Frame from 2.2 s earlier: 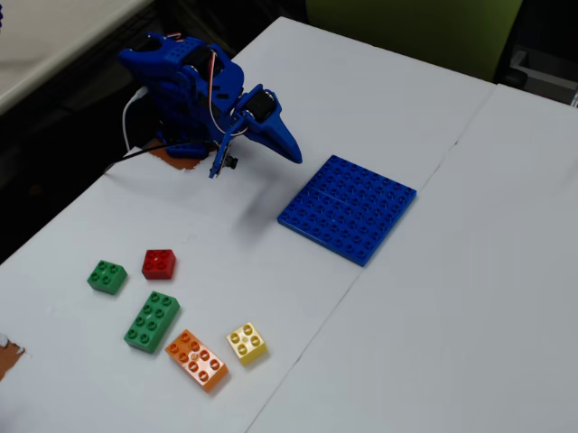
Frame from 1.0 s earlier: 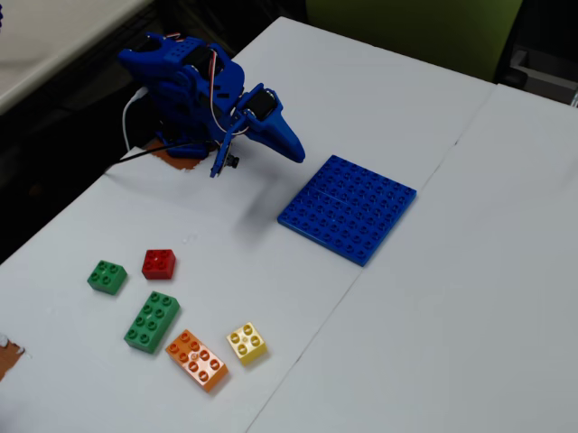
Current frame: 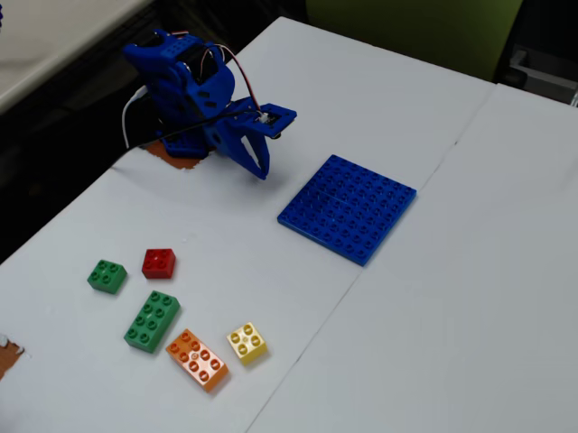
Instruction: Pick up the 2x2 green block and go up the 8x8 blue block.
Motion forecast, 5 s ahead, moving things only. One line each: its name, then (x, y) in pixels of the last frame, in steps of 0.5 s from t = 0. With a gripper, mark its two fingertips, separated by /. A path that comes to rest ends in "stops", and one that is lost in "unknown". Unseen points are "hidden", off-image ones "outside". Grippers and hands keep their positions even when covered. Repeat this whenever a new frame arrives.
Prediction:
green 2x2 block: (107, 277) (107, 277) (107, 277) (107, 277) (107, 277) (107, 277) (107, 278) (105, 283) (99, 294) (94, 301) (95, 302)
gripper: (263, 184)/(264, 184) (226, 126)/(226, 126) (135, 197)/(136, 196) (87, 260)/(102, 252) (97, 276)/(119, 261) (90, 287)/(113, 273) (89, 296)/(113, 282) (93, 307)/(117, 292) (93, 323)/(116, 309) (98, 295)/(119, 280) (54, 288)/(81, 276)

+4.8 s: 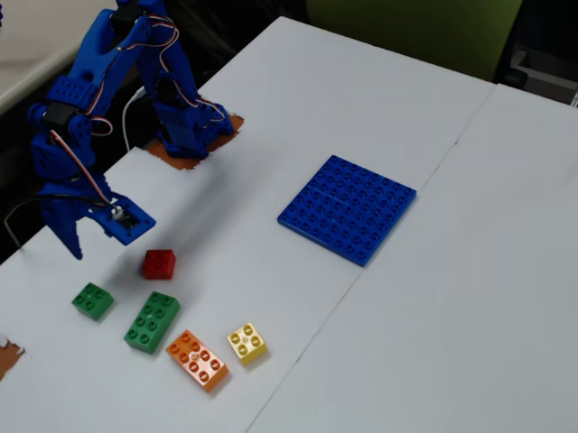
green 2x2 block: (93, 301) (98, 303) (102, 300) (103, 298) (103, 298) (103, 298) (103, 298) (98, 303) (119, 290) (188, 241) (259, 207)
gripper: (87, 264)/(110, 250) (23, 315)/(56, 306) (97, 302)/(122, 280) (78, 301)/(108, 280) (78, 313)/(108, 291) (94, 319)/(122, 296) (94, 326)/(118, 307) (96, 329)/(112, 316) (97, 323)/(111, 312) (150, 257)/(165, 246) (255, 211)/(272, 203)

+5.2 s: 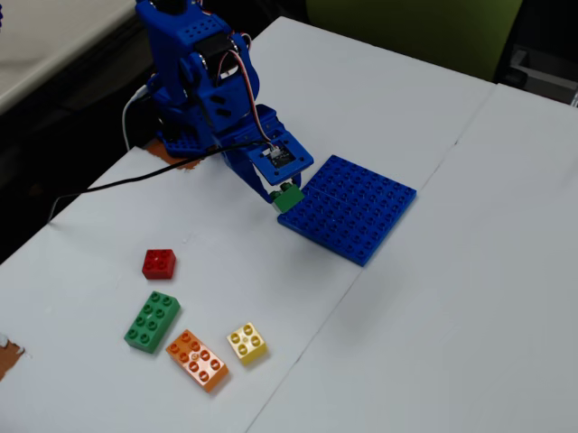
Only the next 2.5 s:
green 2x2 block: (287, 198) (302, 192) (307, 189) (314, 178) (321, 165) (329, 151)
gripper: (273, 206)/(290, 198) (288, 202)/(305, 193) (294, 196)/(312, 187) (310, 190)/(328, 181) (309, 146)/(325, 136) (319, 153)/(335, 144)

